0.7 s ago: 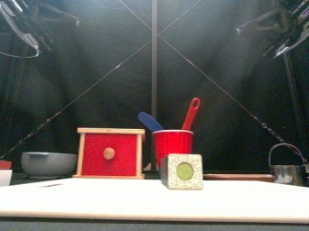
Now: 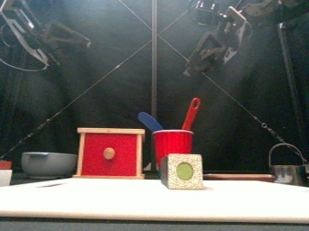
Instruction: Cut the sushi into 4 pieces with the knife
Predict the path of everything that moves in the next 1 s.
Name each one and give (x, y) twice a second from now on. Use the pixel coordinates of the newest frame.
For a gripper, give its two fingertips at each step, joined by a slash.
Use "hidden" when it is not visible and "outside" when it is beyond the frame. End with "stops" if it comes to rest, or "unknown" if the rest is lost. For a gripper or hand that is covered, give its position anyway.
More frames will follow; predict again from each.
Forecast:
right gripper: (186, 74)/(200, 77) (182, 103)/(188, 102) (197, 125)/(186, 118)

